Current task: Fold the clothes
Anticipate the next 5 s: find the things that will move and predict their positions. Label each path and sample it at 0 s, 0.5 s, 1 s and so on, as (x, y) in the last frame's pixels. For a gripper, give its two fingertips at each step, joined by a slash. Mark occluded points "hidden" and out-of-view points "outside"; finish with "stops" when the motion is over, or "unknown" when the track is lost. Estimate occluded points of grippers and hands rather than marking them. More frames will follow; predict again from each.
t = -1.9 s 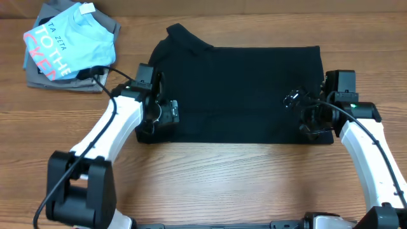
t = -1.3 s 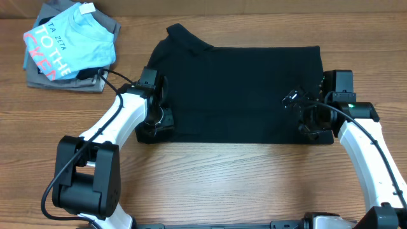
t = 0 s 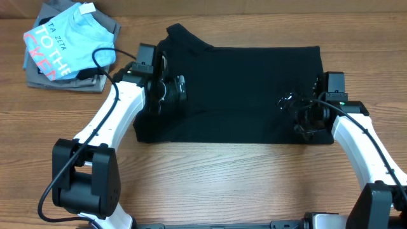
black t-shirt: (233, 93) (233, 93) (233, 93) (233, 93) (233, 93) (233, 93) (232, 94) (226, 99) (219, 103) stops
robot's left gripper: (160, 101)/(186, 93) (180, 111)/(204, 102) (183, 116)/(205, 106) (194, 103)/(197, 102) (176, 94)/(202, 87) (163, 122)/(179, 118) (171, 127)/(174, 126) (169, 133)/(169, 133) (158, 145)/(158, 145) (144, 126)/(170, 115) (154, 64)/(181, 53)
robot's right gripper: (276, 104)/(294, 125) (273, 104)/(292, 125) (273, 104)/(293, 125) (274, 104)/(294, 125) (275, 104)/(294, 125) (289, 118)/(296, 124) (296, 135)/(298, 137) (298, 138)/(298, 138) (307, 151)/(307, 151) (309, 119)/(323, 138) (302, 51)/(325, 71)

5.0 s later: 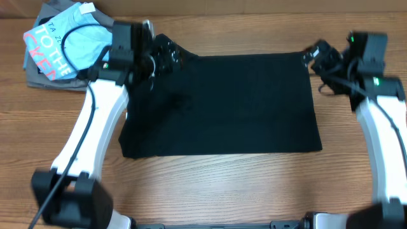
robot's left gripper: (154, 64)/(181, 53) (169, 62)/(191, 48) (176, 64)/(192, 50) (176, 66)/(190, 54) (179, 63)/(180, 62) (177, 63)/(177, 63) (178, 63)/(178, 63) (178, 63)/(178, 63) (178, 64)/(178, 63) (179, 63)/(179, 62) (176, 56)/(176, 56)
robot's right gripper: (302, 51)/(325, 71) (287, 57)/(309, 74) (283, 65)/(306, 82) (283, 65)/(306, 81) (290, 44)/(313, 58) (294, 41)/(318, 53) (289, 52)/(312, 63) (292, 52)/(314, 61) (298, 56)/(303, 58) (303, 59)/(303, 59) (305, 64)/(305, 64)

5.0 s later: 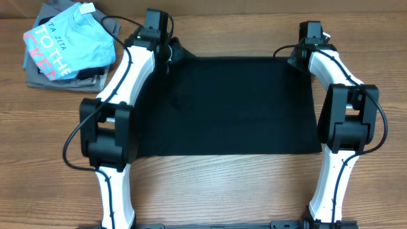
black t-shirt: (220, 104) (220, 110) (220, 118) (219, 119) (218, 120) (218, 120) (218, 120) (216, 122) (213, 124) stops
robot's left gripper: (176, 56)/(176, 56) (168, 77)/(168, 77) (161, 98)/(161, 98) (141, 109)/(169, 104) (150, 91)/(177, 83) (164, 95)/(183, 88) (171, 95)/(175, 93) (156, 98)/(163, 96) (134, 118)/(158, 115) (130, 94)/(160, 90) (131, 101)/(156, 98)
robot's right gripper: (305, 64)/(305, 64) (308, 70)/(308, 70) (310, 81)/(310, 81) (308, 83)/(325, 93) (293, 79)/(318, 95) (292, 78)/(317, 94) (292, 78)/(317, 94) (286, 80)/(310, 97) (281, 82)/(306, 98) stops

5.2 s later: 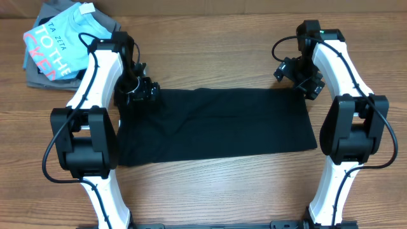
black t-shirt: (212, 125) (212, 125) (210, 126) (206, 128) (206, 128) (206, 128) (203, 129) stops
robot's left gripper: (133, 106)/(157, 103) (141, 107)/(152, 105) (141, 117)/(141, 117) (114, 125)/(138, 118) (123, 114)/(130, 112) (151, 119)/(151, 119) (148, 133)/(148, 133) (126, 133)/(127, 133) (114, 127)/(114, 127) (107, 123)/(133, 108) (107, 123)/(133, 107)
robot's right gripper: (281, 82)/(305, 97) (281, 82)/(305, 97) (281, 82)/(305, 97) (281, 83)/(306, 99) (279, 86)/(296, 95) (280, 89)/(280, 89) (277, 93)/(277, 93) (284, 105)/(284, 105) (288, 104)/(290, 105) (279, 79)/(300, 91) (278, 92)/(290, 99)

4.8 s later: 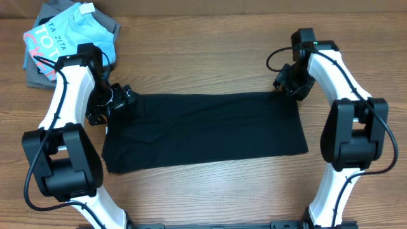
robot's left gripper: (107, 123)/(133, 107) (107, 123)/(133, 107) (107, 122)/(133, 107) (106, 122)/(133, 107) (106, 122)/(133, 107) (134, 109)/(135, 108) (158, 125)/(158, 125) (144, 139)/(144, 139) (126, 138)/(126, 138) (98, 117)/(127, 100) (104, 132)/(133, 116)
robot's right gripper: (278, 89)/(292, 97) (280, 94)/(287, 98) (284, 100)/(284, 100) (291, 108)/(291, 108) (288, 122)/(313, 130) (283, 111)/(304, 118) (274, 120)/(275, 120) (276, 122)/(276, 122) (282, 125)/(283, 125) (289, 103)/(318, 122) (315, 103)/(343, 122)

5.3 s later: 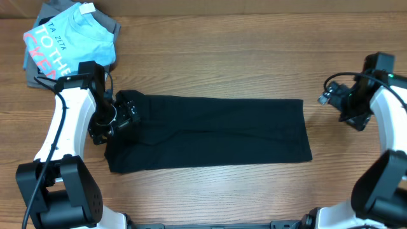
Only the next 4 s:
black t-shirt: (204, 132) (204, 132) (204, 133) (202, 134) (203, 133) (202, 132) (193, 132) stops
robot's right gripper: (319, 103)/(345, 121) (296, 119)/(317, 135) (289, 126)/(301, 135) (292, 138)/(293, 138) (303, 127)/(303, 127) (271, 126)/(271, 126) (242, 128)/(242, 128) (216, 126)/(239, 132) (228, 117)/(256, 126)

